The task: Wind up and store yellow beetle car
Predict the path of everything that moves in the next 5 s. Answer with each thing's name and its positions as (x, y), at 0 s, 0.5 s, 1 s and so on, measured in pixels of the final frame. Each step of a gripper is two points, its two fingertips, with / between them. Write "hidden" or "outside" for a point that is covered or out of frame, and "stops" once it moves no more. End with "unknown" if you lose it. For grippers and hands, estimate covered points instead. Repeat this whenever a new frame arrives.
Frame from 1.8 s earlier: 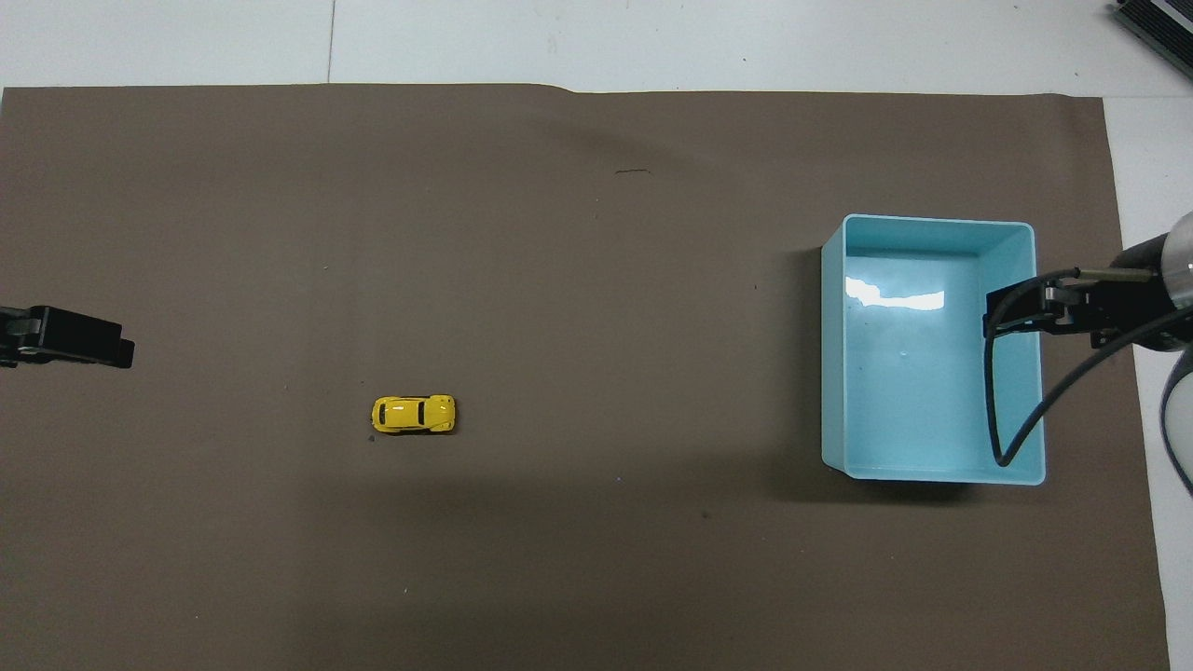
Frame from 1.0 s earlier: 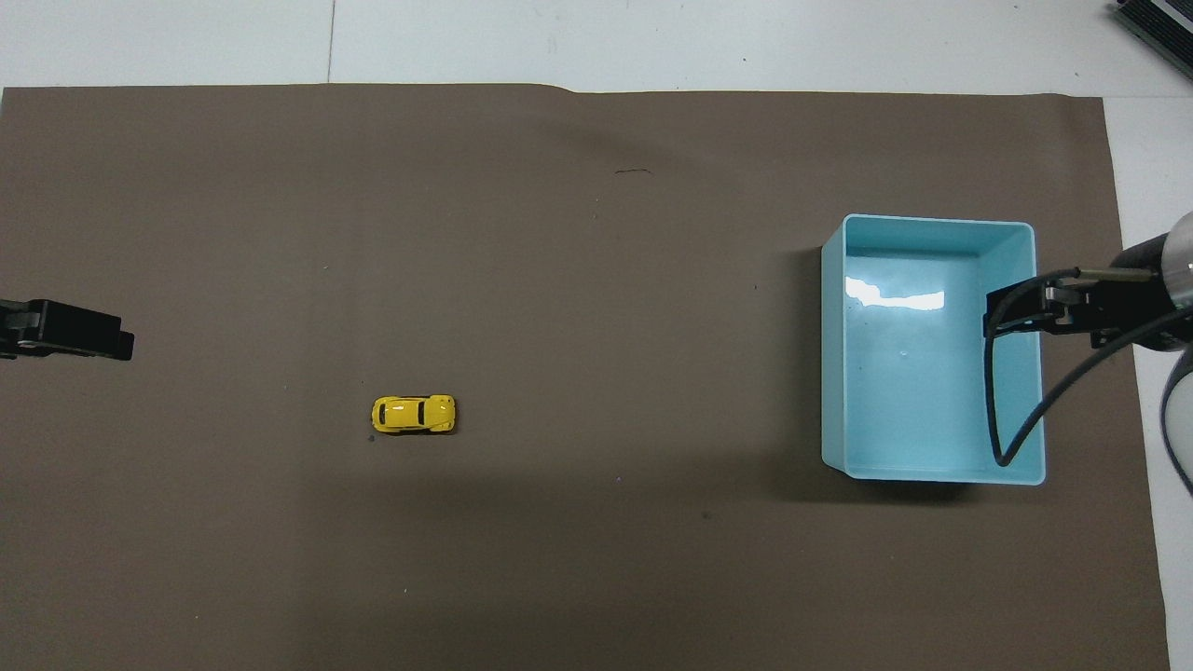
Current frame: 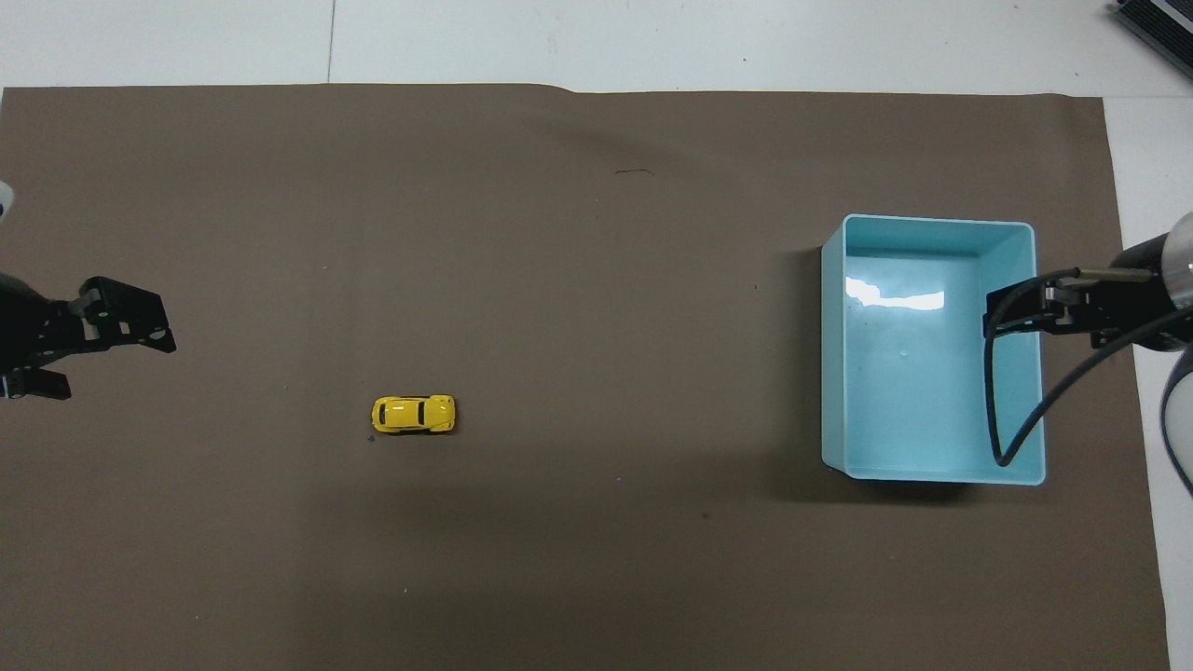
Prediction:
yellow beetle toy car: (414, 414) (414, 414) (414, 414) (414, 414) (414, 414) (415, 411) (414, 406) (377, 402) (352, 400) (406, 401) (577, 398)
robot's left gripper: (161, 341)/(62, 385) (227, 322)/(162, 396) (278, 329)/(248, 409) (373, 340)/(367, 413) (403, 363)/(400, 430) (409, 378)/(407, 426) (409, 390)/(408, 417) (368, 387)/(367, 414) (340, 384)/(339, 411) (336, 365)/(334, 420) (310, 314)/(308, 387)

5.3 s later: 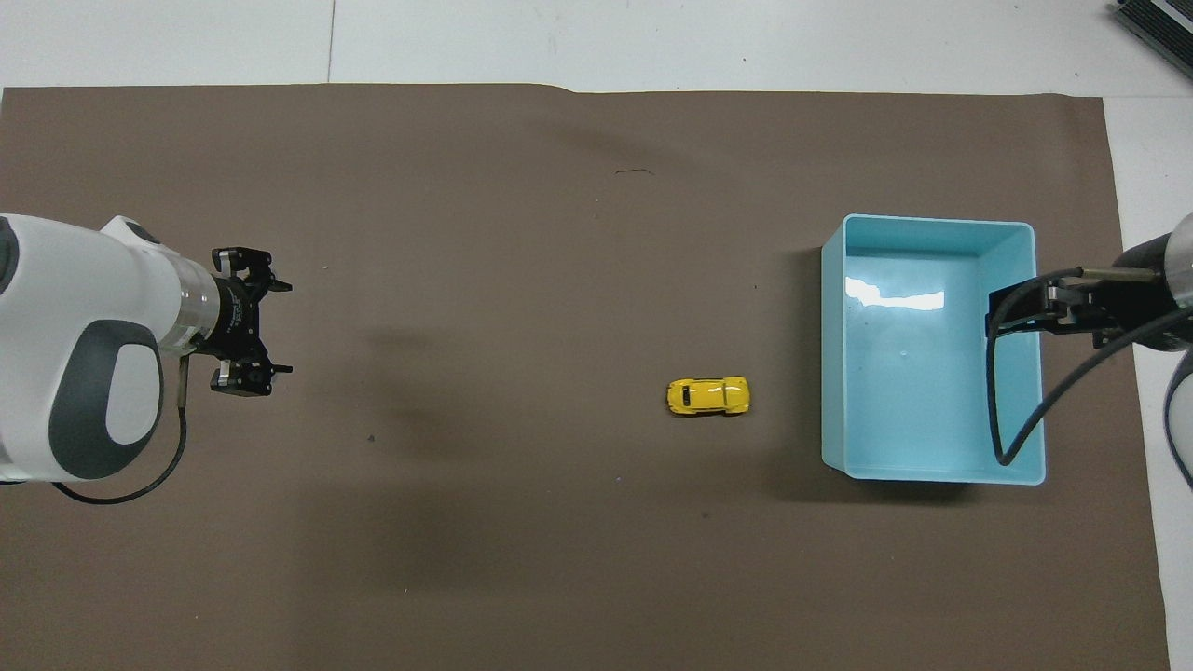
yellow beetle toy car: (708, 395) (772, 391) (772, 391) (772, 391) (772, 391) (772, 391) (772, 391) (772, 391) hidden hidden (802, 363)
robot's left gripper: (282, 290)/(283, 365) (244, 231)/(252, 313) (214, 191)/(223, 280) (211, 206)/(176, 288) (196, 242)/(122, 296) (186, 294)/(91, 320) (153, 328)/(47, 339) (136, 338)/(26, 346) (139, 344)/(29, 350) (141, 352)/(30, 358) (141, 355)/(32, 355)
robot's right gripper: (1097, 336)/(995, 327) (1110, 336)/(1009, 324) (1009, 338)/(916, 320) (915, 369)/(836, 327) (880, 375)/(828, 312) (825, 380)/(804, 309) (784, 410)/(771, 344) (782, 430)/(769, 369) (779, 414)/(770, 381) (775, 394)/(764, 359) (809, 372)/(784, 340)

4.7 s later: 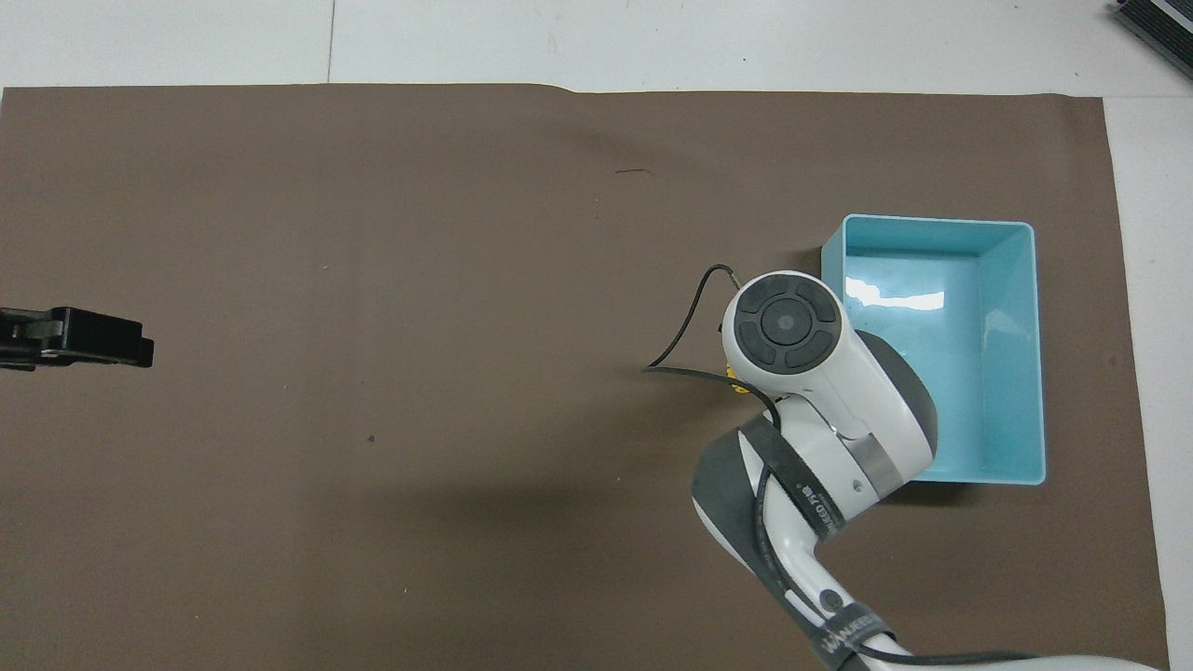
yellow beetle toy car: (764, 367) (832, 359) (905, 351) (985, 345) (980, 354) (944, 363) (914, 371) stops
robot's right gripper: (781, 381)/(765, 346) (825, 366)/(795, 336) (930, 355)/(887, 338) (1016, 346)/(971, 345) (1003, 354)/(962, 359) (960, 360)/(923, 363) (942, 371)/(893, 370) (996, 360)/(923, 357) (1109, 341)/(1015, 334) (1189, 348)/(1079, 338) outside/(1093, 343)

